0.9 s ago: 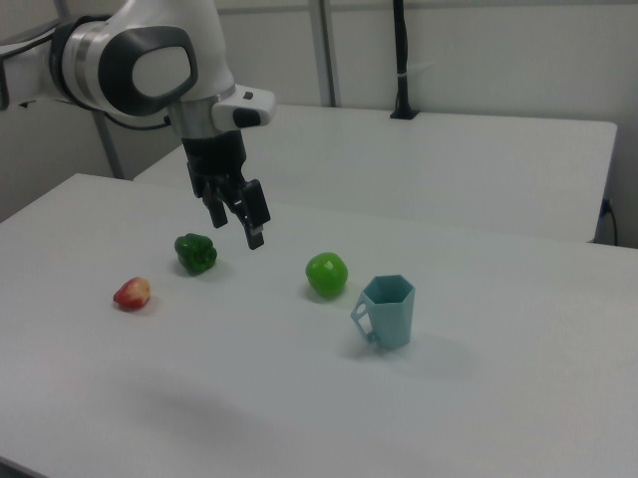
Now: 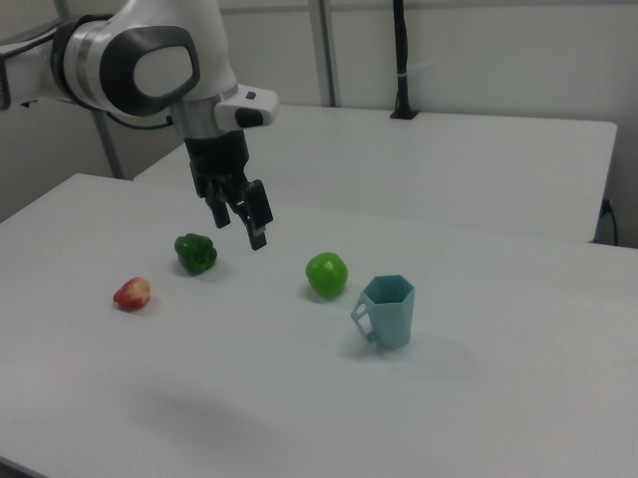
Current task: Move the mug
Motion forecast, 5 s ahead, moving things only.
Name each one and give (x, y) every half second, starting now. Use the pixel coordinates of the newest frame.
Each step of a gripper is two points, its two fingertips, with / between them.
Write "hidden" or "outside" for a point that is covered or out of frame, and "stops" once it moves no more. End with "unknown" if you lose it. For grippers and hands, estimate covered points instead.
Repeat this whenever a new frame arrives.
light blue hexagonal mug: (386, 312) (386, 312) (386, 312) (386, 312) (386, 312) (386, 312) (394, 312) (402, 313) (400, 303) (397, 292) (346, 266)
gripper: (259, 246)/(227, 227) (292, 253)/(256, 233) (334, 286)/(300, 261) (361, 309)/(330, 279) (375, 326)/(351, 293) (378, 335)/(354, 302) (378, 345)/(359, 319) (373, 339)/(364, 328) (372, 334)/(366, 326) (370, 323)/(363, 315) (328, 297)/(320, 291)

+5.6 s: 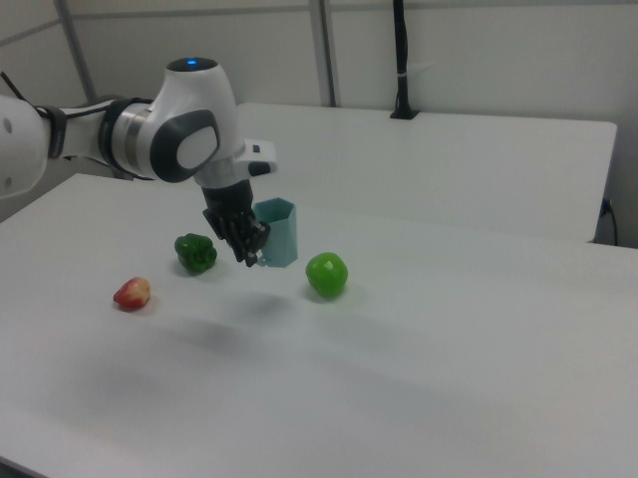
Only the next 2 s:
light blue hexagonal mug: (272, 232) (276, 253) (281, 264) (287, 260) (287, 260)
gripper: (254, 265)/(246, 261) (252, 272)/(243, 269) (270, 291)/(261, 288) (275, 288)/(253, 282) (270, 259)/(236, 250)

